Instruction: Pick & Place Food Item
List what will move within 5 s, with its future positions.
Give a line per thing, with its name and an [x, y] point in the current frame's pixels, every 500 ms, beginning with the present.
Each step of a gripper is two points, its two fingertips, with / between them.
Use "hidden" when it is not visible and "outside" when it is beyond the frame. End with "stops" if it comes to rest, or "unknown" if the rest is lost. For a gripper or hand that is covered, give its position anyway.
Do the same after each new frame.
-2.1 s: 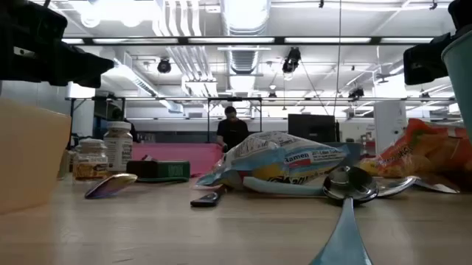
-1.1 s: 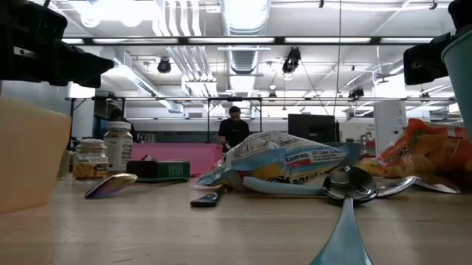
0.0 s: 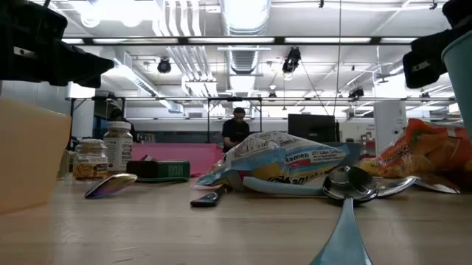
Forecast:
robot's right gripper: [416, 44]/[416, 44] [419, 46]/[419, 46] [375, 41]/[375, 41] [374, 49]/[374, 50] [386, 63]/[384, 68] [417, 86]/[408, 90] [413, 105]/[402, 109] [425, 119]/[414, 123] [418, 115]/[405, 120] [425, 131]/[409, 128] [421, 138]/[405, 134]

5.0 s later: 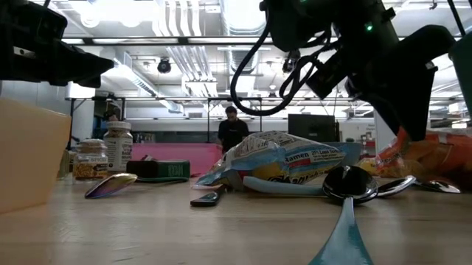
orange ramen packet: [426, 154] [426, 155] [426, 155] [419, 151] [402, 129] [387, 116] [378, 136] [369, 157] [366, 165] stops
robot's right gripper: [421, 138]/[405, 134] [414, 139]/[400, 137] [410, 140]/[405, 139] [402, 138]/[402, 138] [382, 95]/[382, 95] [381, 54]/[381, 54] [412, 16]/[412, 16] [390, 26]/[390, 27] [364, 59]/[361, 64] [343, 94]/[335, 100] [333, 137]/[322, 134]

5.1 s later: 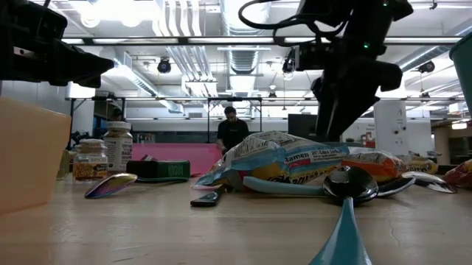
orange ramen packet: [366, 165] [366, 165] [367, 165] [367, 165] [367, 165] [364, 160] [365, 143] [365, 126] [365, 112] hidden hidden
robot's right gripper: [330, 139]/[319, 135] [329, 147]/[317, 144] [343, 169]/[328, 162] [344, 170]/[330, 163] [343, 170]/[331, 163] [338, 167]/[333, 165] [335, 166]/[335, 166] [334, 142]/[334, 142] [344, 93]/[344, 93] [403, 37]/[403, 37] outside

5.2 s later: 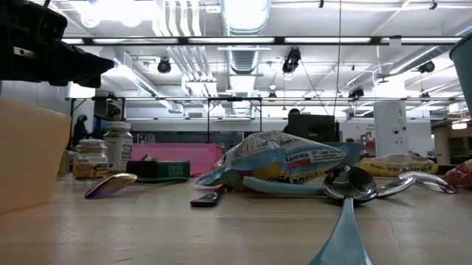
robot's right gripper: outside outside outside outside outside outside outside outside [412, 91]/[424, 83] [413, 122]/[430, 115] [406, 143]/[423, 135]

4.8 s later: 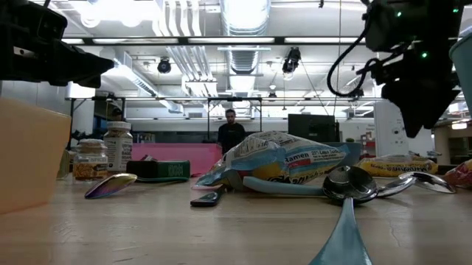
yellow ramen packet: [397, 166] [397, 166] [397, 166] [396, 166] [395, 166] [395, 166] [395, 165] [398, 162] [401, 148] [389, 103] [398, 28]
robot's right gripper: [413, 137]/[429, 129] [407, 151]/[423, 143] [407, 159]/[423, 152] [416, 176]/[432, 170] [412, 177]/[429, 171] [416, 176]/[425, 173] [419, 175]/[422, 174] [424, 173]/[427, 173] [428, 153]/[430, 153] [416, 101]/[418, 102] [458, 25]/[458, 29]

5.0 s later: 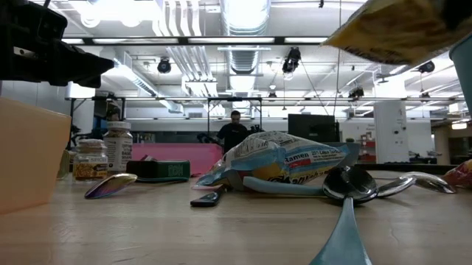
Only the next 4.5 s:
robot's right gripper: [458, 25]/[458, 29] outside outside outside outside outside outside outside [462, 47]/[465, 54] [468, 94]/outside

